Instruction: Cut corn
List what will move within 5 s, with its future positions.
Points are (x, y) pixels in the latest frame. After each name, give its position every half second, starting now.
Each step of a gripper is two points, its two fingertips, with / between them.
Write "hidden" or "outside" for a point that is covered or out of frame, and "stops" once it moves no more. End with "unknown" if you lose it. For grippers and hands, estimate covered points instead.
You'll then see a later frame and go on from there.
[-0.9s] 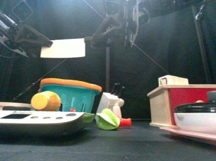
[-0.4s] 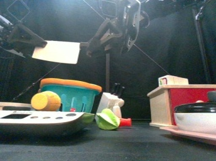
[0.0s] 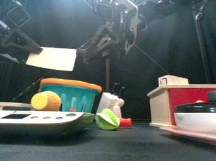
toy cleaver with white blade: (54, 58) (52, 72) (51, 76) (50, 77) (50, 76) (50, 77) (49, 77) (50, 78) (52, 81) (51, 80) (50, 78)
yellow toy corn: (46, 101) (46, 101) (46, 101) (46, 101) (46, 101) (46, 101) (46, 101) (45, 101) (42, 101) stops
left gripper: (40, 52)/(40, 50) (35, 70)/(35, 67) (33, 74)/(34, 71) (33, 75)/(33, 72) (32, 75)/(32, 72) (32, 75)/(33, 72) (32, 74)/(33, 72) (34, 74)/(34, 71) (38, 74)/(38, 72) (37, 73)/(37, 71) (35, 73)/(36, 70)
right gripper: (85, 61)/(86, 56) (86, 70)/(87, 65) (85, 73)/(86, 69) (85, 74)/(86, 69) (84, 73)/(85, 69) (84, 74)/(85, 70) (84, 76)/(85, 71) (85, 78)/(86, 74) (87, 85)/(88, 80) (86, 84)/(87, 80) (84, 82)/(85, 78)

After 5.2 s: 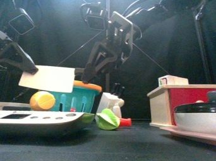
toy cleaver with white blade: (50, 78) (48, 78) (47, 78) (47, 79) (45, 81) (46, 85) (50, 89) (48, 91) (49, 93) (49, 93) (48, 87)
yellow toy corn: (43, 101) (43, 101) (43, 101) (42, 101) (38, 101) (36, 101) (40, 102) stops
left gripper: (35, 73)/(36, 70) (33, 73)/(34, 70) (31, 74)/(32, 71) (31, 75)/(32, 72) (30, 77)/(31, 74) (30, 83)/(32, 80) (35, 87)/(36, 84) (34, 89)/(35, 86) (33, 92)/(35, 89) (33, 92)/(35, 89) (34, 85)/(36, 82)
right gripper: (84, 82)/(85, 78) (83, 81)/(84, 77) (82, 80)/(83, 76) (82, 81)/(83, 78) (81, 83)/(82, 79) (81, 85)/(82, 81) (83, 88)/(84, 85) (81, 91)/(83, 87) (81, 93)/(82, 89) (81, 92)/(82, 88) (80, 87)/(81, 83)

